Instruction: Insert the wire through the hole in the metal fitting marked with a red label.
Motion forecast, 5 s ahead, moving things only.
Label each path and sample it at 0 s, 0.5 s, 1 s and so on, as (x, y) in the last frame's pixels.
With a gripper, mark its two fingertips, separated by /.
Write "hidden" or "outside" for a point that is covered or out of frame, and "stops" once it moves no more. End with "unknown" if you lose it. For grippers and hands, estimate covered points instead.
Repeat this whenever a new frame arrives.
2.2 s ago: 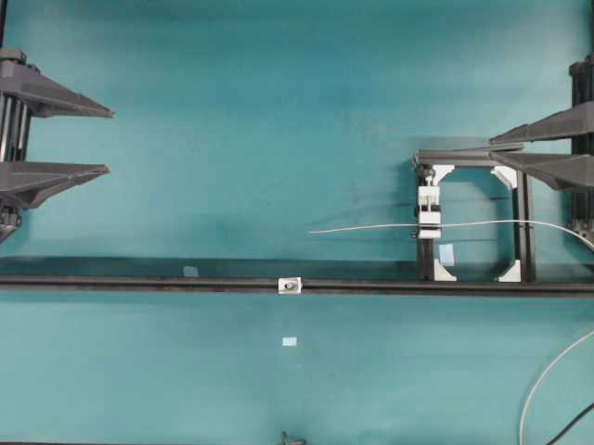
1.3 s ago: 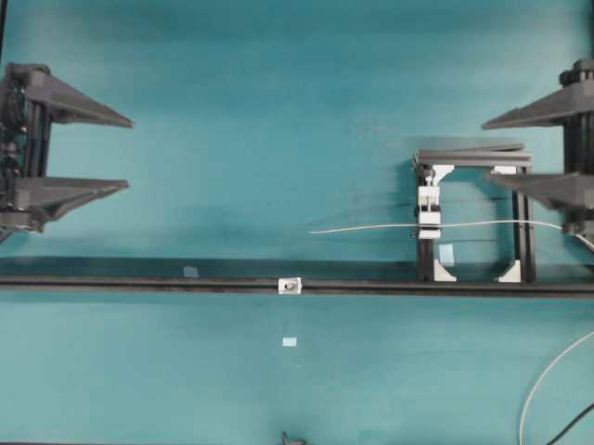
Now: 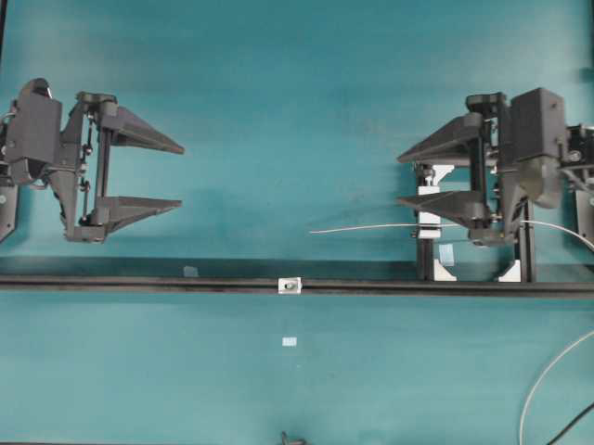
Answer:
robot's left gripper: (182, 159)/(180, 202) (186, 163)/(184, 205) (198, 170)/(196, 210) (203, 173)/(202, 211) stops
robot's right gripper: (408, 202)/(410, 155) (384, 208)/(388, 163) (376, 215)/(381, 173) (374, 229)/(378, 187) (368, 235)/(372, 194) (366, 239)/(370, 198) (364, 240)/(368, 199) (367, 239)/(371, 201) (364, 235)/(367, 208) (363, 222)/(363, 221) (363, 222)/(363, 221)

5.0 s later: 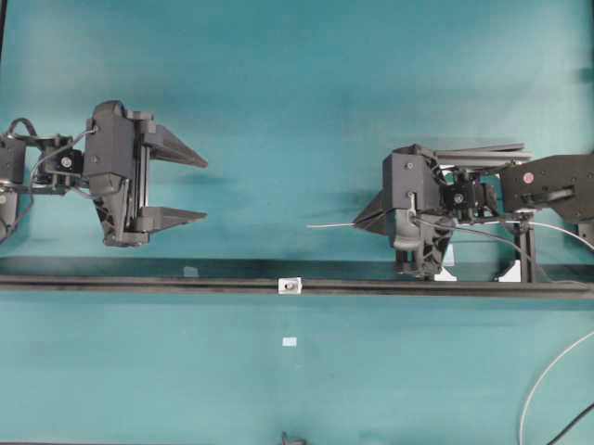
thin white wire: (459, 225) (460, 217) (461, 214) (461, 212) (462, 234) (462, 252) (461, 261) stops
robot's left gripper: (203, 175)/(203, 208) (205, 174)/(205, 207) (204, 169)/(204, 203) (195, 165)/(196, 199) (194, 199)/(190, 234) (200, 233)/(192, 268) (211, 249)/(204, 283) (220, 252)/(213, 285) (226, 256)/(219, 289) stops
robot's right gripper: (362, 222)/(363, 220) (369, 217)/(369, 216) (372, 214)/(372, 213) (372, 213)/(372, 212) (373, 243)/(373, 241) (378, 274)/(378, 272) (374, 288)/(374, 287) (371, 285)/(371, 284) (369, 285)/(369, 283) (369, 285)/(369, 284) (365, 290)/(366, 289)

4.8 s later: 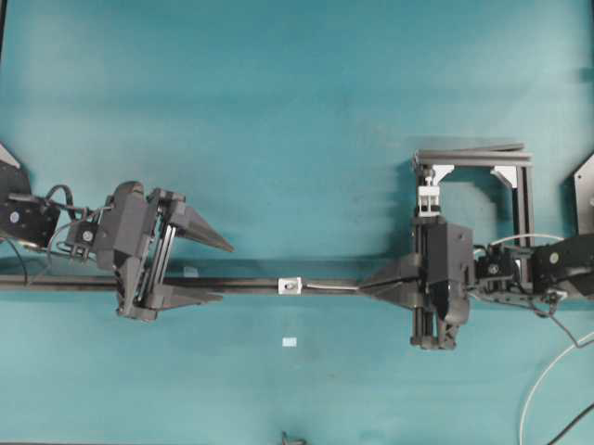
thin white wire: (459, 263) (458, 265) (456, 267) (455, 269) (453, 274) (450, 278) (448, 279) (443, 282) stops
robot's left gripper: (226, 257)/(219, 290) (226, 257)/(219, 290) (226, 257)/(219, 290) (226, 257)/(219, 290) (227, 258)/(220, 290) (231, 260)/(225, 293) (235, 261)/(228, 294) (235, 262)/(228, 294) (237, 263)/(230, 295) (249, 268)/(243, 301) (267, 269)/(263, 301)
robot's right gripper: (366, 289)/(366, 288) (363, 290)/(363, 289) (360, 291)/(360, 290) (356, 292)/(356, 291) (352, 295)/(352, 293) (341, 296)/(341, 294) (335, 294)/(336, 293) (324, 294)/(325, 292) (319, 293)/(319, 291) stops

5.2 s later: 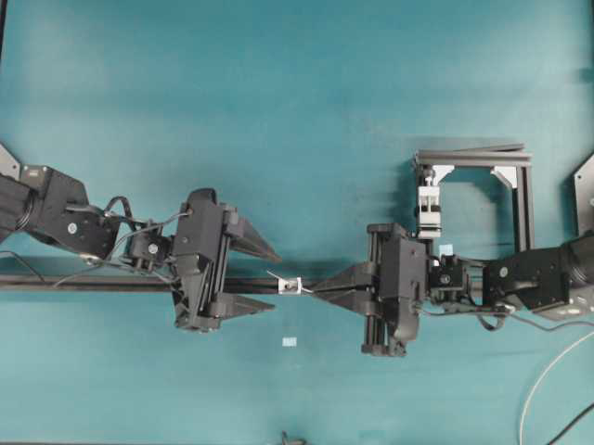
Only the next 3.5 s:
thin white wire: (439, 281) (439, 281) (438, 281) (437, 275) (430, 274) (414, 290) (396, 306) (395, 305)
robot's left gripper: (274, 269)/(270, 301) (273, 283)/(272, 285) (273, 285)/(273, 285) (272, 285)/(272, 285) (260, 282)/(260, 282) (227, 275)/(227, 275) (192, 269)/(192, 270) (193, 275)/(192, 277)
robot's right gripper: (319, 293)/(319, 291) (319, 292)/(319, 291) (321, 293)/(321, 292) (315, 308)/(319, 274) (315, 324)/(322, 264) stops

